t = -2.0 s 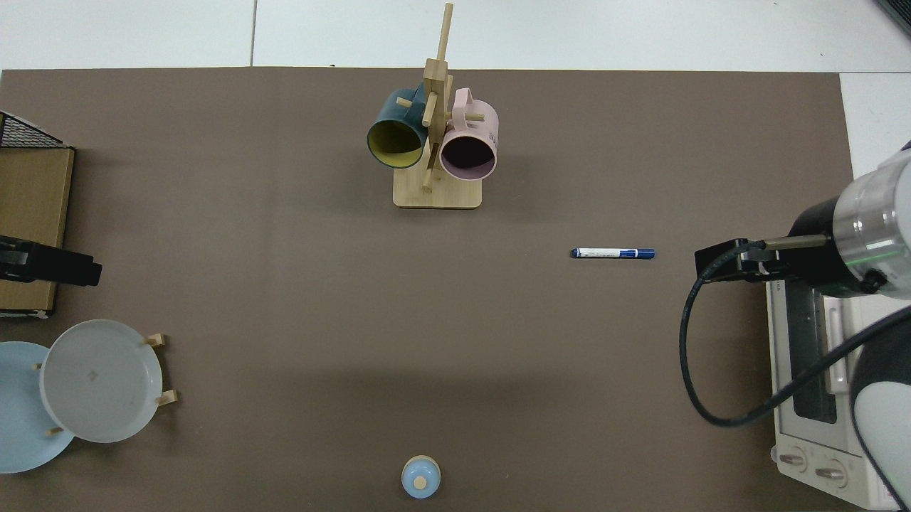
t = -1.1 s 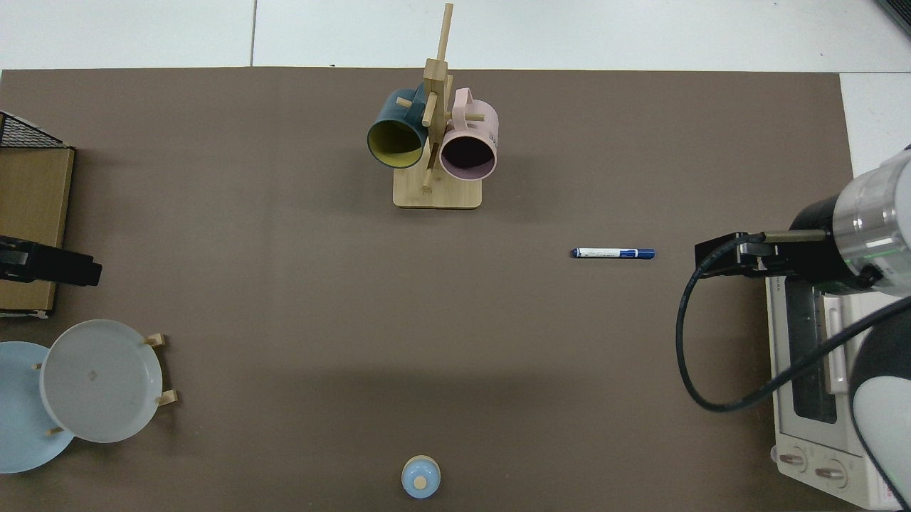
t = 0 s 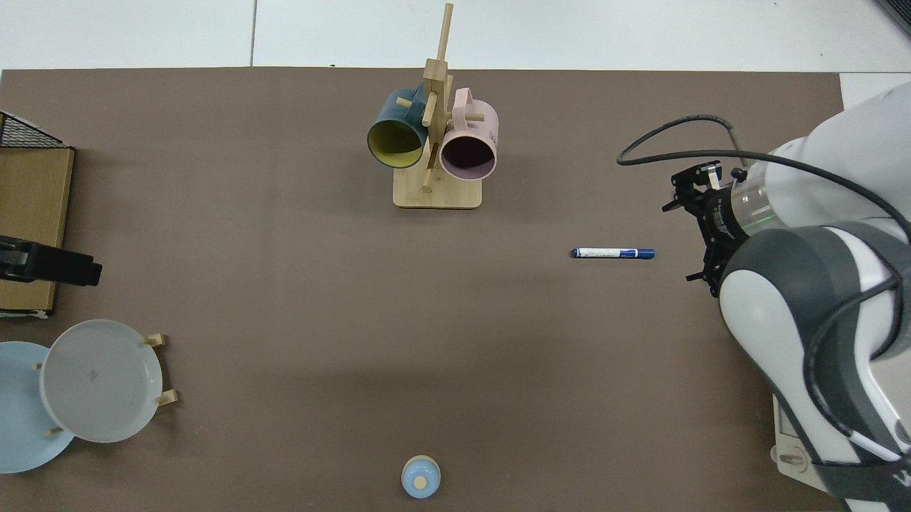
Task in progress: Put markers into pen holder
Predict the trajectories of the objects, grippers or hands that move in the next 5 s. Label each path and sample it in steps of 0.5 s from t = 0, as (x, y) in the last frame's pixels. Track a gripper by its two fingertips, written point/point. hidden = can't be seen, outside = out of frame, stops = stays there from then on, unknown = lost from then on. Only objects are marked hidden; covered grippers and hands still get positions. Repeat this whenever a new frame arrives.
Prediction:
blue and white marker: (613, 253) (613, 253) (613, 253) (613, 253) (613, 253) (613, 253) (613, 253) (620, 248) (637, 237) (609, 246) (523, 277)
robot's left gripper: (94, 275)/(11, 264) (96, 276)/(13, 264) (95, 276)/(12, 265) (95, 276)/(12, 265) (95, 276)/(12, 265) (95, 276)/(12, 265) (95, 276)/(12, 265) (95, 276)/(12, 265) (97, 277)/(15, 265) (110, 278)/(27, 264) (169, 287)/(90, 258)
robot's right gripper: (693, 275)/(670, 213) (680, 270)/(668, 212) (646, 262)/(642, 209) (628, 266)/(625, 217) (624, 270)/(621, 223) (620, 272)/(617, 239) (620, 259)/(619, 251) (623, 253)/(623, 245) (648, 243)/(646, 233) (616, 253)/(613, 242) (526, 287)/(524, 275)

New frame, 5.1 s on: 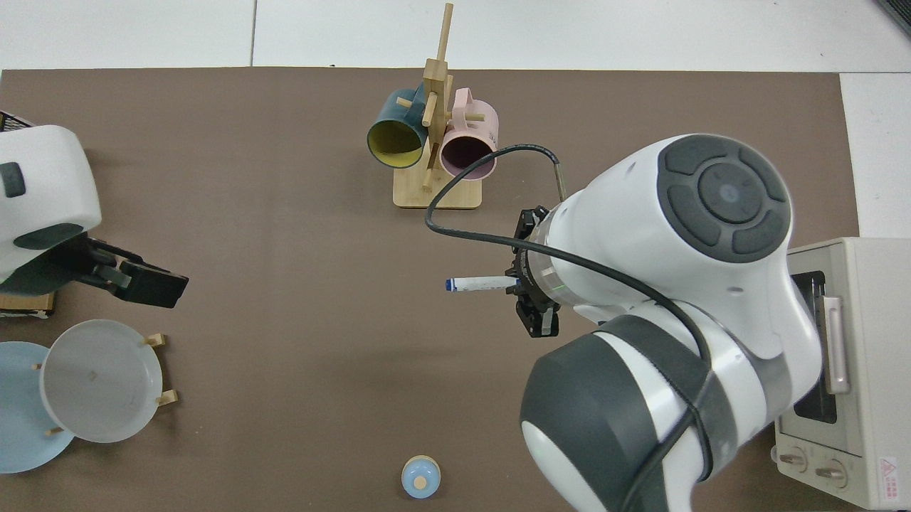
blue and white marker: (510, 282) (459, 297) (420, 312) (412, 316) hidden hidden hidden hidden hidden hidden hidden
robot's left gripper: (178, 287)/(101, 254) (257, 284)/(202, 224) (307, 294)/(277, 220) (364, 322)/(344, 257) (396, 347)/(379, 284) (400, 346)/(384, 287) (398, 332)/(388, 298) (399, 320)/(392, 296) (397, 313)/(390, 292) stops
robot's right gripper: (517, 289)/(516, 277) (468, 303)/(467, 290) (429, 317)/(427, 304) (425, 321)/(422, 308) (426, 320)/(423, 308) (426, 320)/(423, 307) (419, 306)/(416, 294) stops

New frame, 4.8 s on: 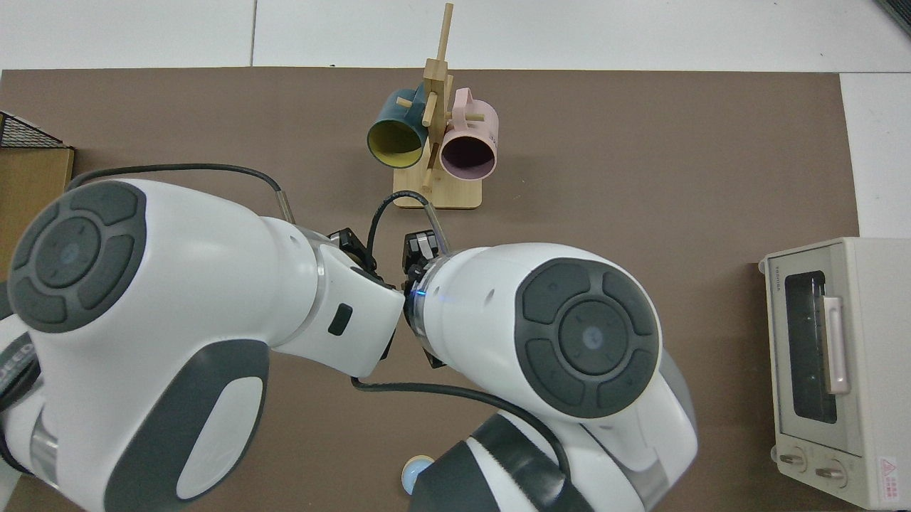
blue and white marker: hidden (382, 290) (334, 253) (221, 235) (60, 211) hidden hidden hidden hidden hidden hidden
robot's left gripper: (394, 308)/(390, 294) (380, 300)/(375, 286) (326, 271)/(320, 258) (213, 254)/(203, 243) (18, 242)/(6, 229) outside outside stops
robot's right gripper: (416, 300)/(413, 288) (423, 304)/(417, 274) (538, 304)/(498, 239) (642, 297)/(570, 264) (732, 272)/(652, 260) (781, 273)/(694, 264) (817, 270)/(728, 257) (799, 271)/(717, 255) (802, 272)/(719, 256) (774, 274)/(690, 268) (783, 272)/(699, 265)

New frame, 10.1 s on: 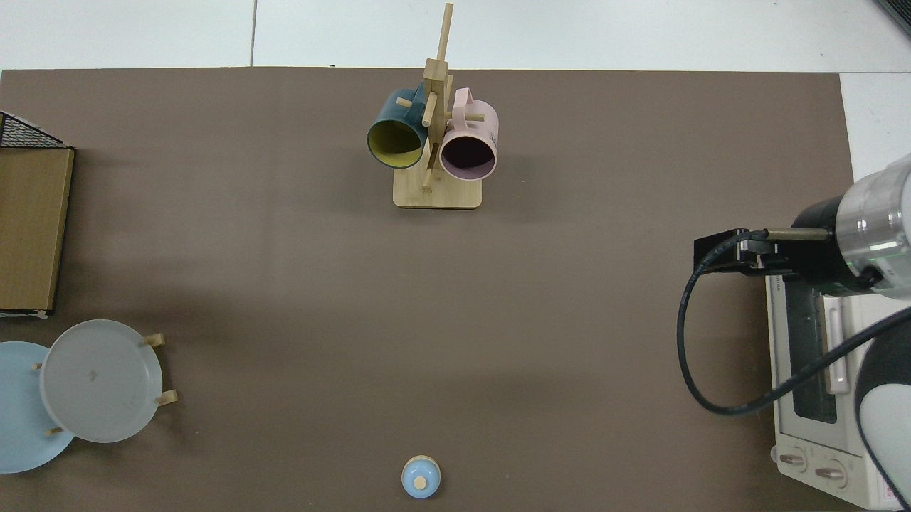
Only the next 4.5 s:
robot's left gripper: outside outside outside (67, 263)/outside (96, 283)/(23, 256) (99, 282)/(23, 261) (105, 274)/(27, 255) (91, 269)/(14, 253) (78, 263)/(0, 248) (62, 265)/outside

